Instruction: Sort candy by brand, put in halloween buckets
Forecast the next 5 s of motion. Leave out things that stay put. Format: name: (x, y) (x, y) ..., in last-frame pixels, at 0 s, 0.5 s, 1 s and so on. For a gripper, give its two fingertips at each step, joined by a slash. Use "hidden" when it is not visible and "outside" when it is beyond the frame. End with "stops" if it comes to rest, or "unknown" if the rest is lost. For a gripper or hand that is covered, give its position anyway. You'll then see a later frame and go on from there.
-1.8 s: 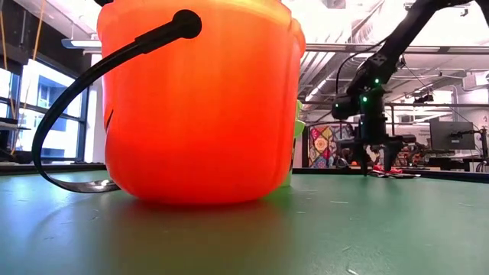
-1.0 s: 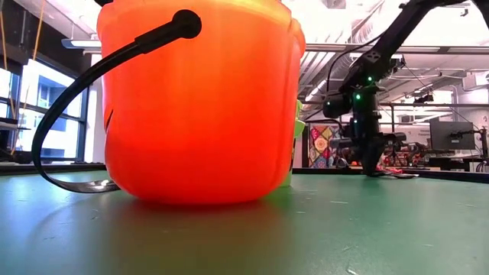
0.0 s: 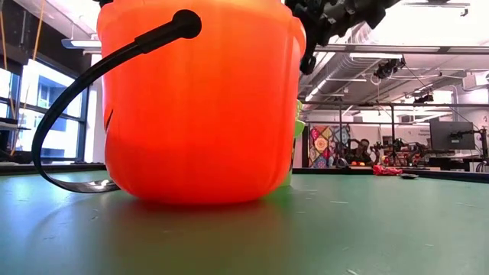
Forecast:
robot's left gripper: (184, 63)/(195, 55) (177, 67)/(188, 63) (138, 131)/(153, 130) (135, 158)/(149, 160) (125, 169)/(141, 170) (124, 162)/(138, 162) (115, 169)/(118, 169) (158, 97)/(158, 97) (227, 23)/(227, 23) (248, 69)/(249, 55) (213, 61)/(217, 45)
robot's right gripper: (273, 47)/(273, 47) (264, 61)/(265, 77) (271, 63)/(274, 81) (278, 73)/(283, 89) (280, 77)/(284, 92) (279, 78)/(284, 92) (279, 78)/(284, 92) (281, 78)/(284, 91) (300, 83)/(303, 91) (312, 89)/(313, 96) (362, 147)/(379, 148)

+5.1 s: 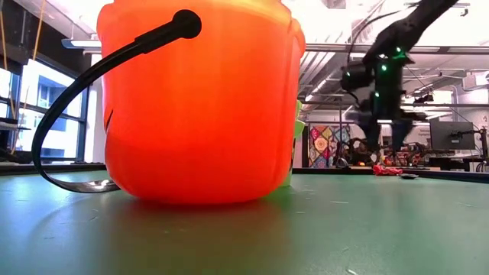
dark wrapped candy: (409, 176) (409, 176) (406, 176) (380, 167) (341, 118) hidden hidden hidden hidden hidden hidden
robot's left gripper: (210, 60)/(215, 45) (200, 68)/(207, 56) (199, 69)/(205, 57) (198, 56)/(202, 42) (199, 54)/(204, 38) (220, 15)/outside outside outside outside outside outside
robot's right gripper: (369, 152)/(389, 152) (389, 167)/(415, 165) (390, 185)/(414, 182) (377, 174)/(379, 174) (327, 105)/(327, 105) (278, 33)/(278, 33) (262, 84)/(263, 87) (253, 62)/(260, 86) stops

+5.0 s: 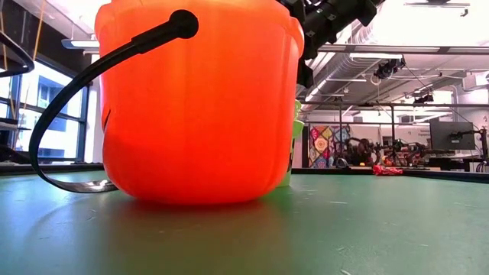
robot's left gripper: outside outside outside outside outside (155, 7)/outside (160, 13)/outside (157, 3)/outside outside outside outside
robot's right gripper: (252, 63)/(262, 87) (253, 62)/(263, 86) outside/(274, 21) outside/(294, 23) outside/(311, 22) outside outside outside outside outside outside/(275, 14)

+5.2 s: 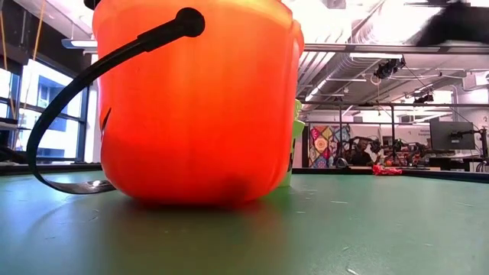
robot's left gripper: outside outside outside outside outside outside outside outside (146, 105)/(158, 98) (157, 140)/(168, 140) (155, 155)/(155, 157)
robot's right gripper: outside/(481, 56) outside outside outside outside outside outside/(249, 6) outside/(237, 21) outside/(277, 19) (268, 15)/(274, 30) (258, 24)/(264, 36)

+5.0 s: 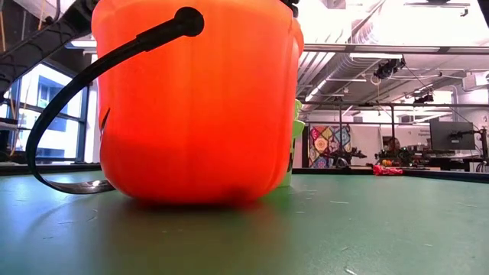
robot's left gripper: (155, 155)/(155, 157) (151, 165)/(152, 167) (160, 130)/(161, 130) (168, 28)/(167, 22) outside outside (158, 73)/(162, 58) (140, 103)/(146, 89) (144, 104)/(154, 93) (148, 103)/(160, 92) (148, 103)/(160, 92)
robot's right gripper: (258, 24)/(264, 36) (251, 21)/(260, 35) (273, 34)/(279, 45) (311, 26)/(316, 43) (326, 4)/(322, 23) outside/(326, 16) (301, 47)/(317, 52) (343, 130)/(364, 124) (369, 151)/(389, 149) (374, 165)/(392, 166) (377, 168)/(389, 169)

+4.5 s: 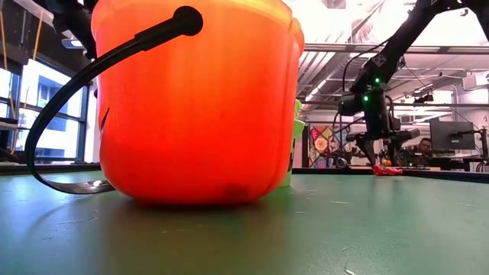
robot's left gripper: (148, 103)/(160, 92) (148, 103)/(160, 92) (149, 103)/(161, 91) (149, 96)/(159, 82) (150, 88)/(157, 72) (171, 29)/outside outside outside outside (125, 6)/(125, 5) (126, 29)/(126, 29)
robot's right gripper: (374, 165)/(392, 166) (377, 168)/(389, 169) (383, 173)/(387, 173) (353, 137)/(354, 137) (287, 55)/(287, 56) outside outside outside outside outside outside

